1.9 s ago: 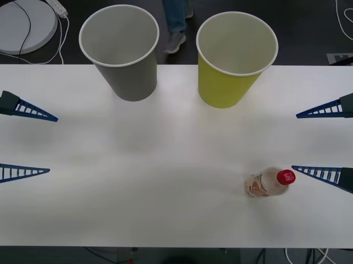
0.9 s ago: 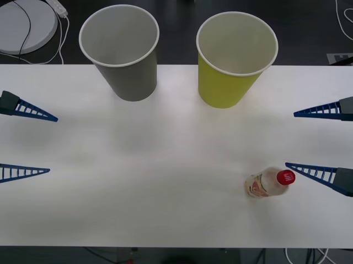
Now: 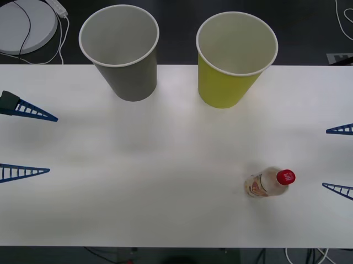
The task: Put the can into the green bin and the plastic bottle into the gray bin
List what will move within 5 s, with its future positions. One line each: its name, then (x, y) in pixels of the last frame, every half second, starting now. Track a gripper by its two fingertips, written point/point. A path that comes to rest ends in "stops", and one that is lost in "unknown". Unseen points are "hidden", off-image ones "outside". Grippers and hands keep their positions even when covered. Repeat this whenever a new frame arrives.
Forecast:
robot's right gripper: (325, 183)/(328, 134) (339, 189)/(345, 141) (341, 194)/(350, 150) (335, 199)/(344, 159) (316, 199)/(327, 162) (292, 202)/(302, 165) (275, 201)/(284, 165) (265, 200)/(274, 163) (260, 200)/(267, 162) (256, 199)/(262, 161) (253, 200)/(259, 162)

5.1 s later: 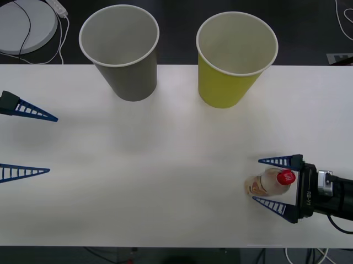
clear plastic bottle with red cap: (268, 183) (268, 184) (272, 182) (282, 178) (292, 166) (299, 155) (302, 150) (296, 142) (282, 127) (290, 97) (279, 67)
robot's right gripper: (254, 197)/(259, 164) (256, 186)/(257, 176) (258, 186)/(259, 176) (268, 180)/(269, 171) (277, 166)/(278, 156) (283, 154)/(284, 144) (282, 150)/(284, 139) (272, 142)/(275, 131) (258, 127)/(262, 117) (264, 99)/(268, 88) (253, 72)/(257, 62)

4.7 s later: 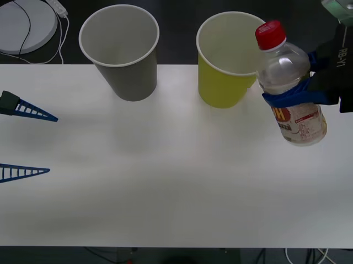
clear plastic bottle with red cap: (291, 86) (273, 57) (255, 32) (232, 19) (206, 10) (185, 5) (166, 4) (148, 3) (137, 2) (125, 0) (125, 9)
robot's right gripper: (264, 90)/(267, 79) (248, 62)/(252, 52) (229, 35)/(232, 26) (206, 21)/(212, 14) (182, 12)/(189, 5) (165, 5)/outside outside outside outside outside outside

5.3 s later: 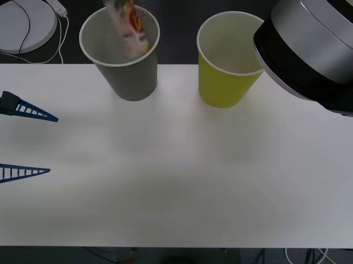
clear plastic bottle with red cap: (126, 19) (116, 57) (120, 53) (125, 53) stops
robot's right gripper: outside outside outside outside outside outside (250, 12)/outside (276, 66)/(280, 22) (296, 116)/(295, 67) (317, 152)/(310, 99) (335, 180)/(322, 124)

